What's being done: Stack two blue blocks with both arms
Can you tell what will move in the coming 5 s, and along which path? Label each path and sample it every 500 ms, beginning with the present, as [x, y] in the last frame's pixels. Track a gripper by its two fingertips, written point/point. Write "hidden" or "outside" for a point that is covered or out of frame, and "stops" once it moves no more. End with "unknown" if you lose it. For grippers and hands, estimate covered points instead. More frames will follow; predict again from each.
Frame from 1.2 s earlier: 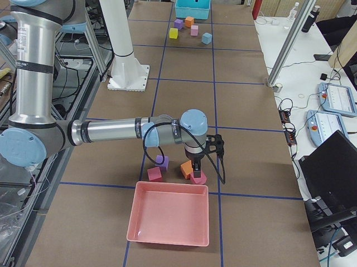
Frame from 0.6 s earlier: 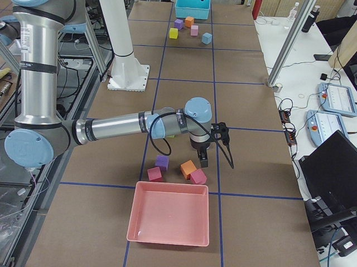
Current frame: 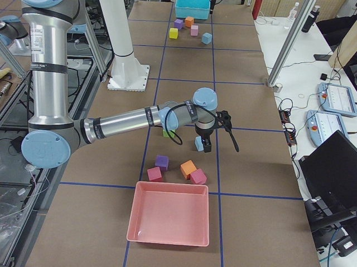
robot's left gripper: [212, 9]/[211, 14] [215, 19]/[212, 23] [215, 25]/[210, 30] [213, 28]/[208, 33] [211, 31]/[206, 36] [210, 31]/[205, 36] [209, 33]/[204, 38] [208, 34]/[204, 39] [208, 36]/[204, 40] [207, 38]/[203, 42] [207, 38]/[203, 42]
robot's right gripper: [202, 133]/[206, 150] [206, 121]/[209, 136] [207, 123]/[210, 137] [206, 125]/[210, 138] [205, 127]/[209, 140] [204, 130]/[208, 143] [204, 131]/[208, 144] [204, 131]/[208, 144] [203, 133]/[207, 146] [202, 135]/[206, 146] [203, 139]/[208, 149]

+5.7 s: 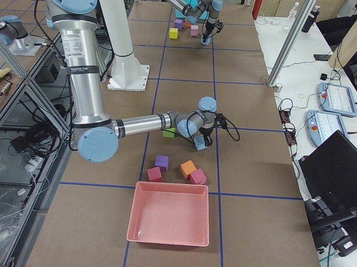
light blue block: [201, 142] [202, 140] [202, 138] [204, 118] [203, 98] [200, 81] [199, 77] stops
light blue block: [206, 39] [206, 39] [207, 38] [209, 37] [211, 36] [213, 36] [212, 38] [210, 41] hidden hidden hidden
robot's left gripper: [206, 39]/[204, 42] [206, 38]/[204, 42] [207, 38]/[205, 41] [209, 36]/[208, 39] [211, 36]/[211, 39] [212, 36]/[213, 40] [210, 39]/[212, 42] [208, 42]/[210, 45] [207, 43]/[209, 46] [204, 48]/[206, 51] [201, 56]/[202, 60]
robot's right gripper: [203, 136]/[206, 145] [202, 138]/[206, 147] [204, 135]/[207, 143] [208, 114]/[211, 122] [205, 91]/[207, 98] [203, 76]/[203, 83] [201, 73]/[201, 79] [201, 73]/[200, 79] [199, 72]/[199, 80] [203, 71]/[203, 80] [210, 73]/[210, 83]

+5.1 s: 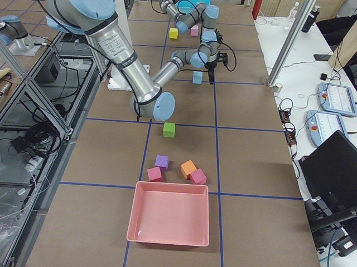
robot's left gripper: [200, 59]/[202, 62] [197, 66]/[198, 70] [196, 68]/[196, 72] [197, 68]/[197, 73] [198, 68]/[198, 72] [199, 65]/[200, 72] [204, 55]/[204, 62] [211, 38]/[211, 43] [219, 15]/[218, 19] outside/[214, 4] outside/[204, 1]
robot's right gripper: [211, 74]/[212, 84] [213, 78]/[214, 88] [213, 80]/[214, 90] [213, 81]/[214, 91] [213, 82]/[214, 92] [214, 82]/[216, 92] [214, 85]/[216, 96] [211, 90]/[213, 101] [215, 105]/[216, 118] [214, 131]/[215, 147] [198, 153]/[198, 171]

